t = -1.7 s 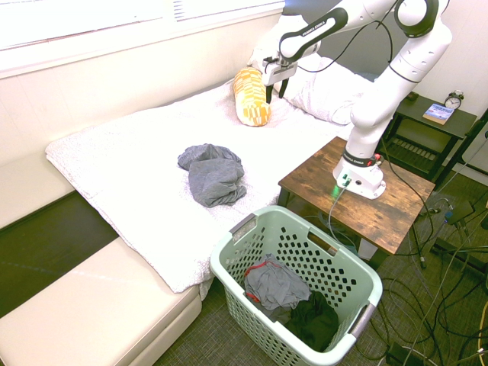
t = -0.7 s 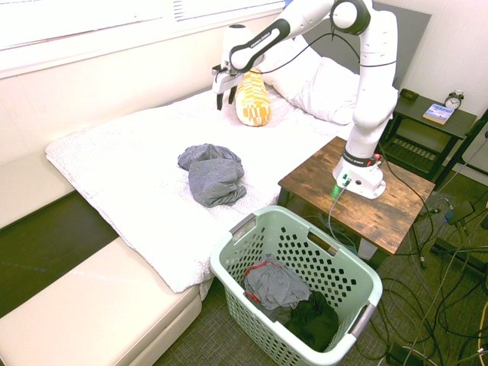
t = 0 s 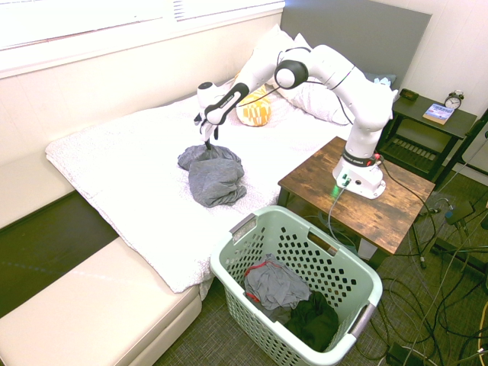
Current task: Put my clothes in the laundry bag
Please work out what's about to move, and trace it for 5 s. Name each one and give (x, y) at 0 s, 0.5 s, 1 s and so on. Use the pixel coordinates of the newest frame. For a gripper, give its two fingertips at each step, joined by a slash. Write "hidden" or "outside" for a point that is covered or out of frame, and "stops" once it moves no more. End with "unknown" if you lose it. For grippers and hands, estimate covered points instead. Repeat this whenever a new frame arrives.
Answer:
gray shirt: (213, 175) (213, 175) (213, 176) (213, 177) (213, 177) (213, 177) (213, 176) (211, 168) (207, 157) (230, 170) (252, 183)
robot gripper: (209, 149)/(217, 140) (208, 157)/(215, 148) (207, 164)/(214, 155) (208, 167)/(215, 158) (210, 169)/(215, 162) (211, 167)/(214, 164) (210, 161)/(213, 160) (204, 130)/(206, 128) (197, 101)/(200, 98) (243, 127)/(245, 125) (288, 154)/(290, 151)

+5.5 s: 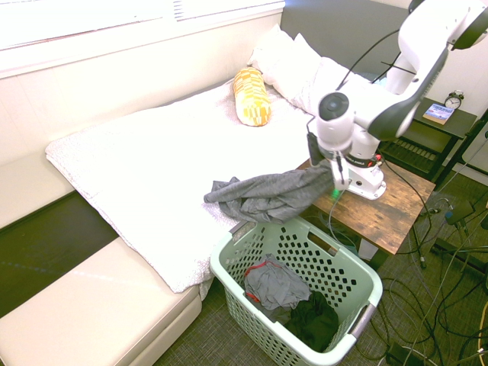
gray shirt: (273, 195) (276, 202) (282, 210) (276, 222) (270, 234) (265, 246) stops
robot gripper: (330, 178)/(332, 176) (339, 188)/(341, 184) (337, 202)/(341, 184) (301, 190)/(306, 173) (266, 177)/(271, 162) (232, 167)/(237, 153) (227, 184)/(231, 170) (233, 192)/(236, 179) (237, 198)/(239, 187) (238, 198)/(239, 190) (238, 198)/(240, 194)

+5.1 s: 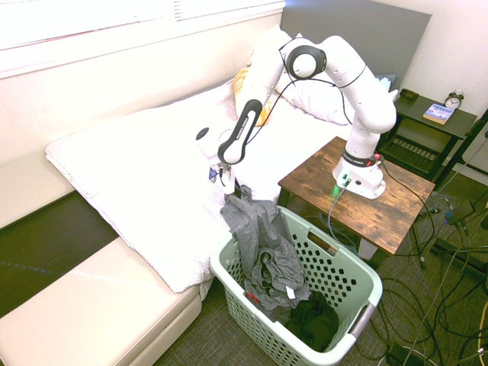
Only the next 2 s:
gray shirt: (265, 246) (265, 246) (265, 245) (273, 259) (278, 268)
robot gripper: (239, 198)/(240, 194) (238, 196)/(240, 194) (246, 188)/(248, 186) (277, 199)/(279, 197) (296, 206)/(297, 203)

